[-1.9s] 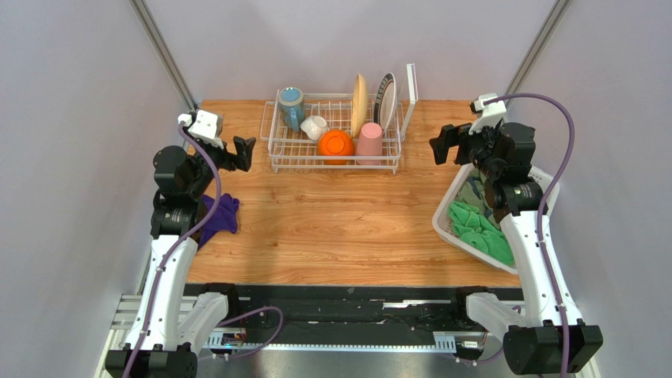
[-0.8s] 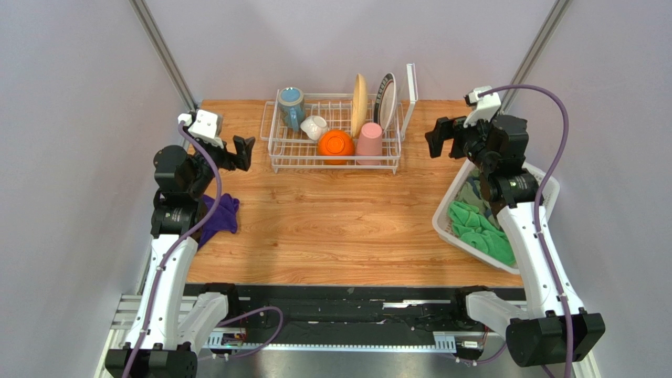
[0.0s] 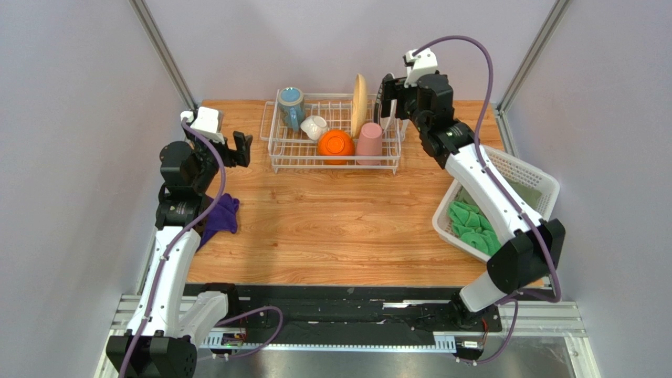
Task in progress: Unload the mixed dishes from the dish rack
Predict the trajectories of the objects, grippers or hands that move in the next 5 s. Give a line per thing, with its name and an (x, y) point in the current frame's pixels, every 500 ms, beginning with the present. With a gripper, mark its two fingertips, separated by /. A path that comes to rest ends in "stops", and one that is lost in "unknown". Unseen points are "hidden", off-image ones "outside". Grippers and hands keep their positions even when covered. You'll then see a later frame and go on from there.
white plate with green and red rim: (385, 103) (385, 103) (385, 103) (385, 103) (385, 103) (385, 103) (385, 100) (386, 93) (392, 77) (404, 70) (411, 111)
robot's right gripper: (382, 98)/(411, 93) (375, 90)/(398, 87) (379, 92)/(400, 89) (382, 97)/(400, 95) (385, 100)/(398, 98) (392, 96)/(394, 96) (392, 94)/(393, 93) (396, 85)/(398, 84) (402, 72)/(404, 72) (422, 51)/(424, 51) (426, 95)/(427, 95)

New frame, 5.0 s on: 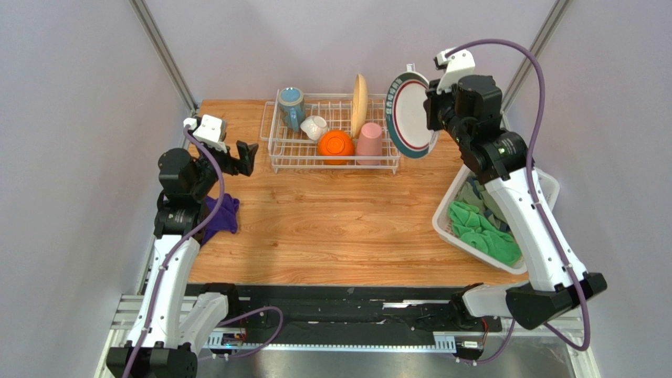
white plate with green and red rim: (412, 114) (401, 177) (388, 201) (380, 214) (378, 221) stops
robot's right gripper: (427, 104)/(429, 103) (411, 165)/(412, 165) (396, 182)/(397, 182) (386, 195)/(387, 195) (382, 206)/(383, 206) (381, 213)/(381, 212) (380, 213)/(380, 213) (378, 209)/(380, 208) (379, 214)/(387, 211) (382, 215)/(395, 210) (390, 210)/(405, 202)

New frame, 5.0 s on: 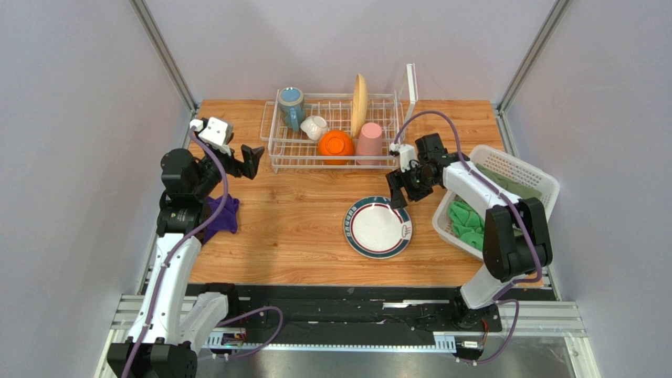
robot's right gripper: (391, 207)/(407, 199) (387, 159)/(412, 147) (371, 121)/(401, 109) (358, 106)/(386, 99) (350, 107)/(376, 101) (350, 105)/(369, 101) (351, 104)/(366, 101) (355, 103)/(365, 101) (360, 98)/(368, 97) (368, 94)/(373, 93) (372, 90)/(377, 89)

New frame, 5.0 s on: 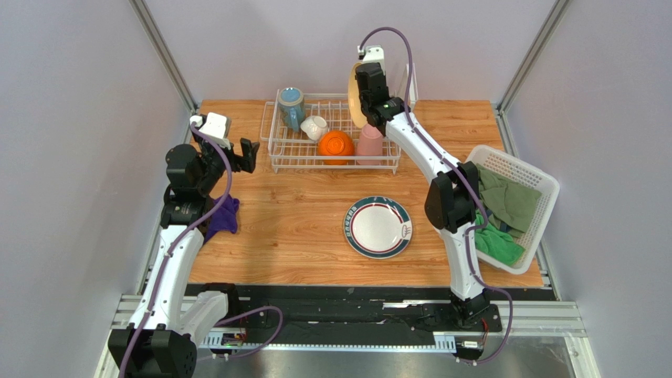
yellow plate: (359, 94) (358, 92) (360, 80) (363, 73) (369, 86) (396, 133) (391, 183) (384, 203) (380, 212) (380, 217) (381, 219)
robot's right gripper: (372, 90)/(377, 90) (372, 88)/(376, 87) (375, 76)/(380, 76) (379, 67)/(383, 66) (391, 82)/(396, 82) (413, 124)/(418, 124) (408, 173)/(412, 172) (397, 189)/(399, 188) (392, 199)/(394, 198) (392, 204)/(394, 203) (390, 206)/(398, 203)

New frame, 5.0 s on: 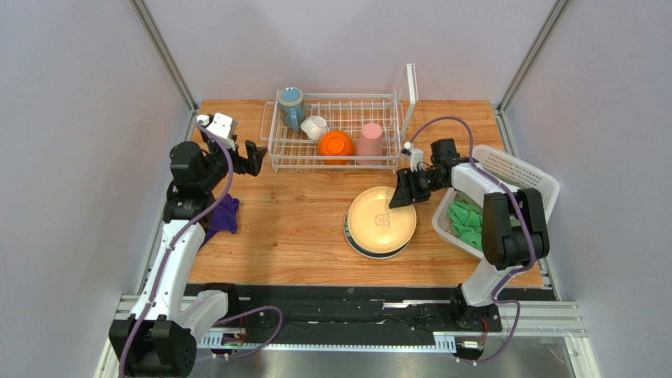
robot's right gripper: (390, 206)/(399, 203) (395, 206)/(407, 203) (396, 204)/(408, 200) (390, 194)/(408, 184) (381, 151)/(406, 136) (367, 137)/(391, 122) (362, 138)/(386, 123) (361, 142)/(384, 128) (363, 141)/(380, 131) (364, 134)/(381, 125) (363, 119)/(381, 110)

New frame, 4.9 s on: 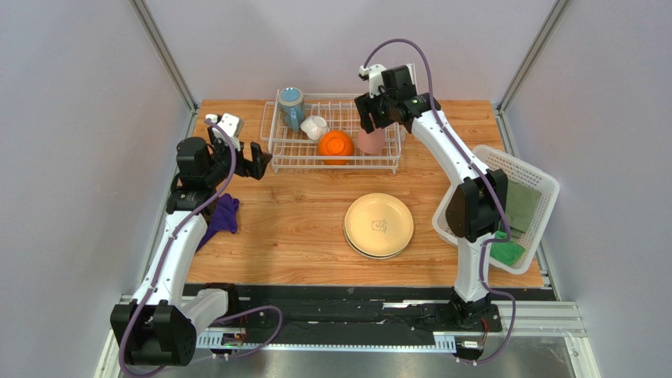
pink cup: (372, 133) (365, 125) (360, 137) (352, 148) (344, 160) (339, 164) (337, 167) (334, 170) (328, 174) (319, 174) (312, 182)
robot's left gripper: (244, 144)/(271, 154) (248, 140)/(274, 154) (265, 145)/(287, 168) (298, 152)/(315, 180) (309, 149)/(325, 175) (321, 163)/(326, 171) (320, 164)/(321, 164) (317, 166)/(317, 167) (311, 168)/(311, 169) (300, 168)/(301, 169) (296, 172)/(297, 173)
robot's right gripper: (364, 126)/(381, 116) (362, 113)/(380, 106) (363, 125)/(374, 124) (358, 136)/(361, 137) (349, 148)/(350, 148) (346, 152)/(346, 153) (346, 154)/(347, 156) (346, 158)/(346, 158) (348, 156)/(349, 154) (358, 147)/(369, 139) (371, 150)/(392, 142)

